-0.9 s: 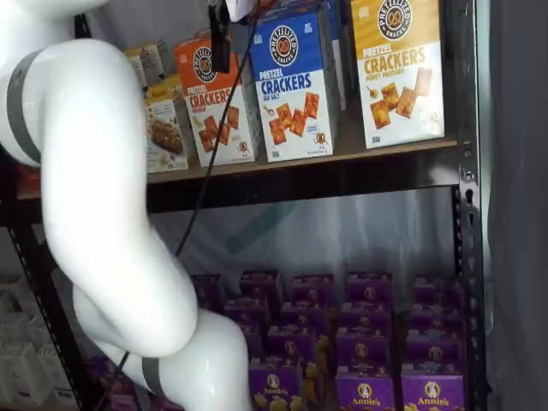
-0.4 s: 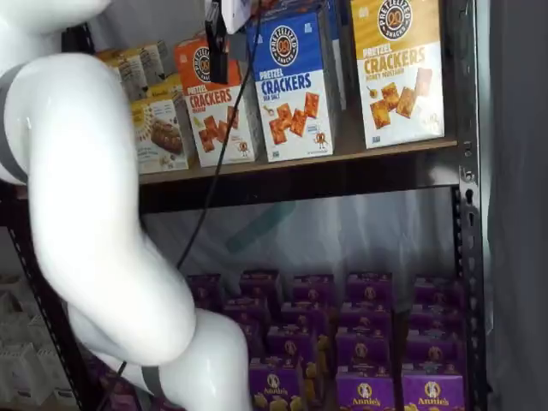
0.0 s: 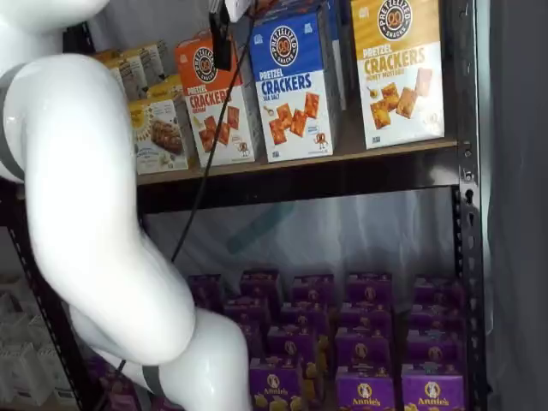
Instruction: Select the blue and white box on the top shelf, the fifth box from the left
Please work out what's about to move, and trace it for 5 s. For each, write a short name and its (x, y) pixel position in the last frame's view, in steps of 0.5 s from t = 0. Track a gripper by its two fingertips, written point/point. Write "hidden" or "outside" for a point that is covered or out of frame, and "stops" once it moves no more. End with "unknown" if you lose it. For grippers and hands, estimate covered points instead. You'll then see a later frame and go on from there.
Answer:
robot gripper: (223, 69)/(242, 46) (239, 56)/(257, 35) (256, 43)/(272, 24) (268, 44)/(282, 25) (267, 54)/(282, 34) (268, 60)/(282, 40) (269, 62)/(282, 43) (268, 63)/(280, 46) (270, 63)/(280, 48) (269, 63)/(280, 48) (264, 61)/(275, 46)

